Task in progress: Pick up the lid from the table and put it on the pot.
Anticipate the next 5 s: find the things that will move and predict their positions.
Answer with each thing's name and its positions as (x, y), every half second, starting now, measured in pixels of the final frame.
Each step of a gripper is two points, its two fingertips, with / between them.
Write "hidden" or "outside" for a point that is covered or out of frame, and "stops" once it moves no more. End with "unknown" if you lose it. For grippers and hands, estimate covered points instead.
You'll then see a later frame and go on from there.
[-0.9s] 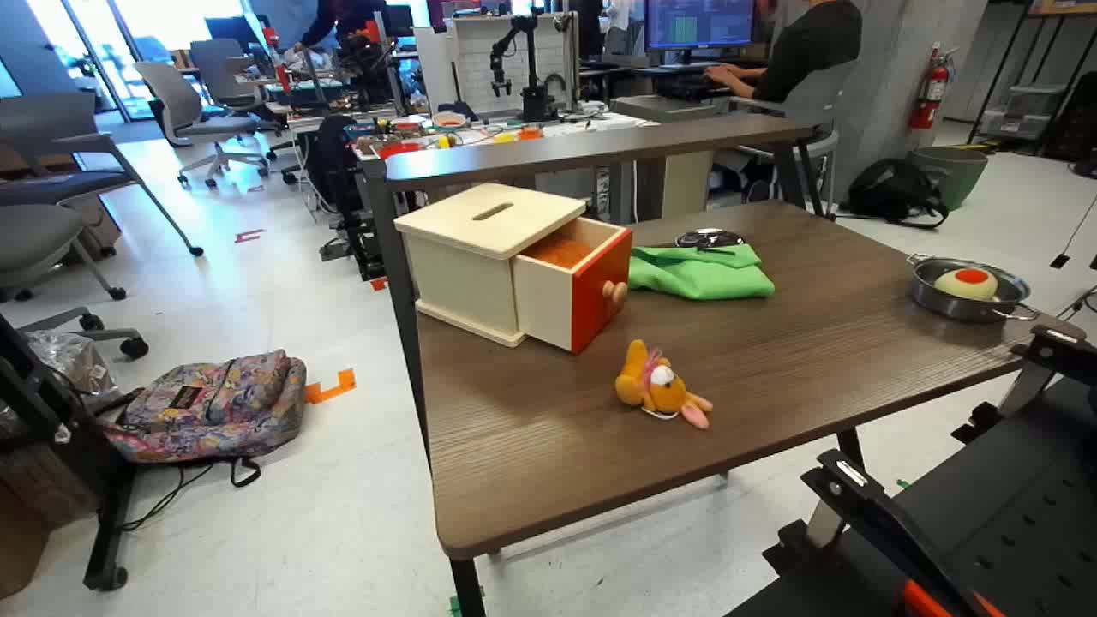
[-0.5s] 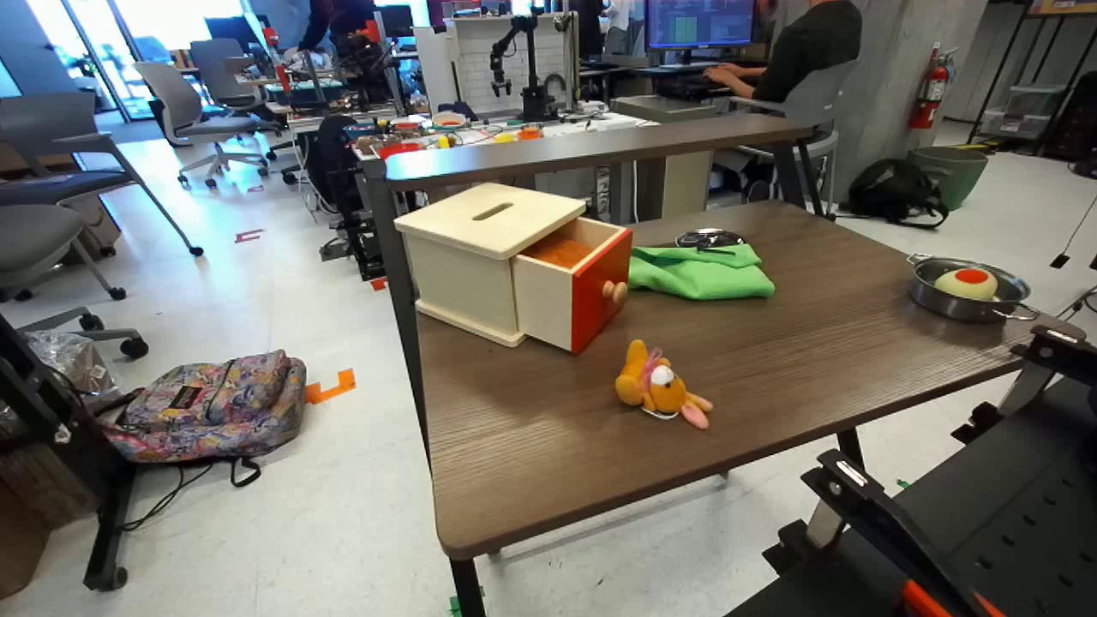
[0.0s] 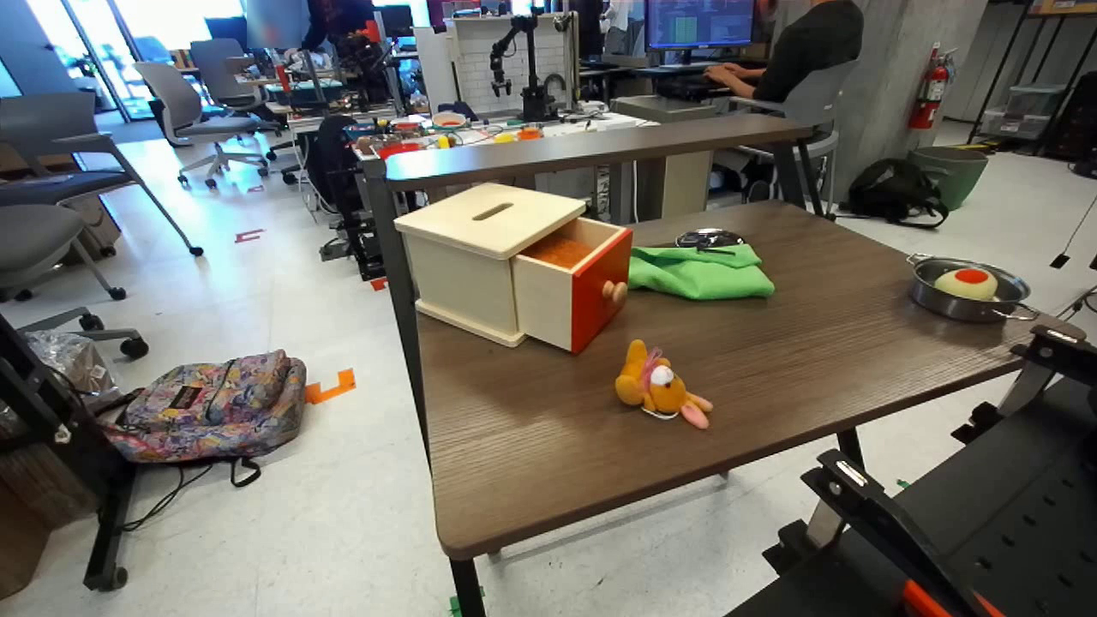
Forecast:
small metal pot lid: (710, 240) (710, 240) (710, 240) (710, 240) (710, 240) (710, 240) (710, 240) (710, 240) (712, 240) (718, 239) (747, 241)
gripper: outside (894, 23)/(819, 13) (801, 140)/(734, 143) (764, 175)/(702, 180) (757, 204)/(697, 212) (753, 213)/(694, 222) (750, 219)/(693, 228) (743, 233)/(698, 242) (725, 240)/(711, 243) (728, 240)/(717, 242) (739, 231)/(727, 234)

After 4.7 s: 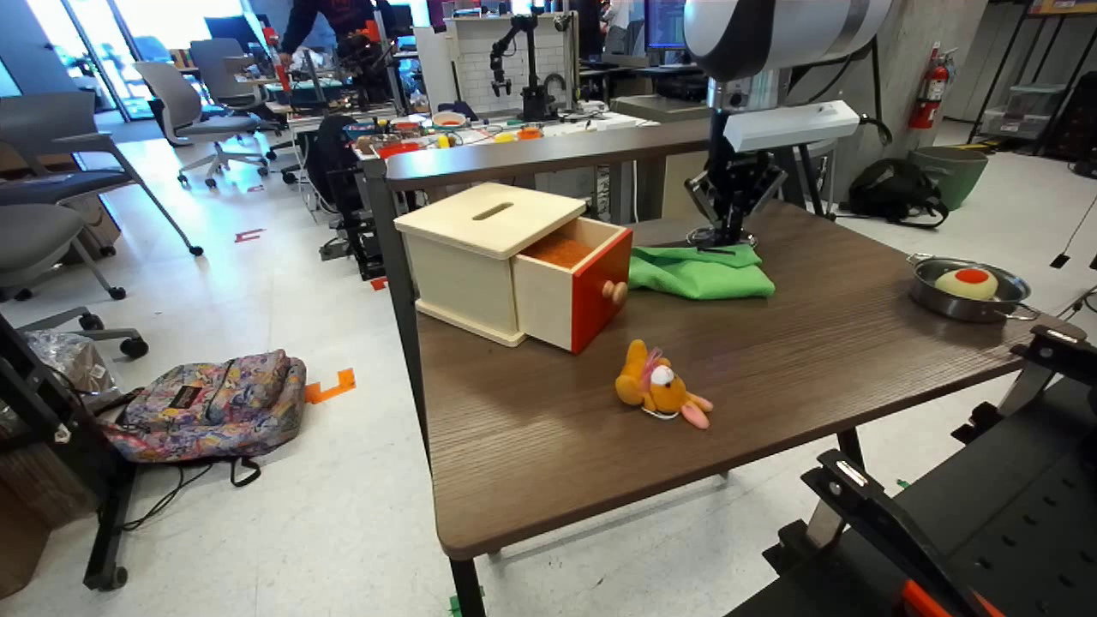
small metal pot lid: (722, 238) (768, 244) (815, 250) (862, 255) (914, 246) (966, 253) (976, 259) (974, 264) (972, 269) (962, 270) (953, 271)
gripper: (732, 238)/(721, 241) (753, 227)/(742, 229) (820, 242)/(808, 245) (877, 254)/(866, 258) (929, 245)/(919, 249) (987, 250)/(978, 255) (1002, 258)/(993, 263) (992, 258)/(983, 263) (991, 265)/(982, 271) (982, 271)/(974, 276) (973, 269)/(964, 274)

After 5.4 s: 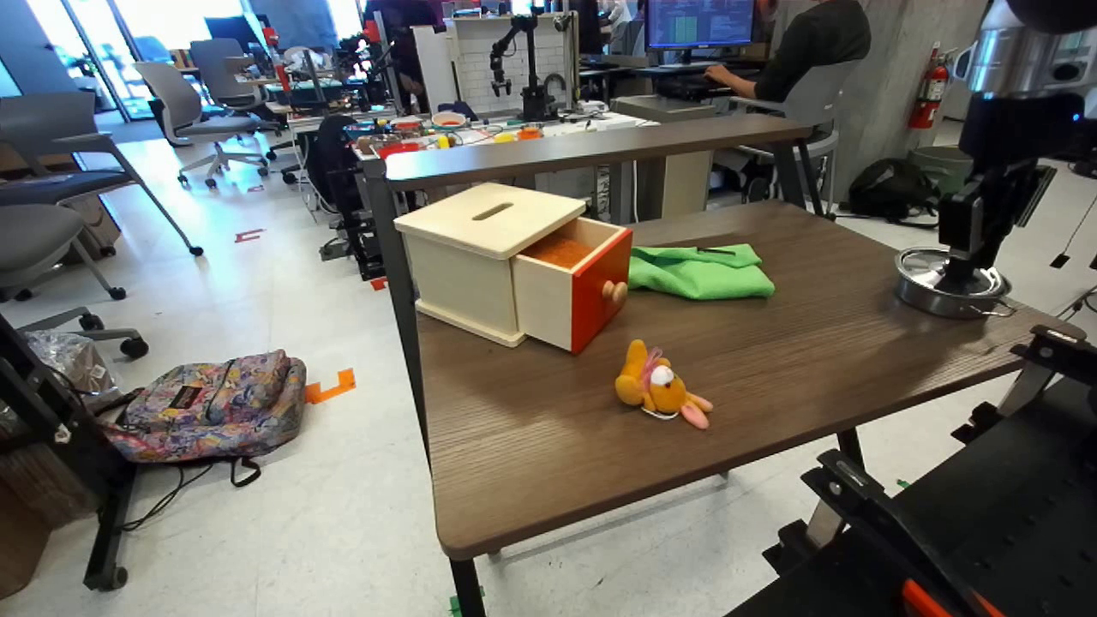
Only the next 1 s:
gripper: (977, 268)/(959, 278) (992, 253)/(949, 277) (995, 221)/(950, 244)

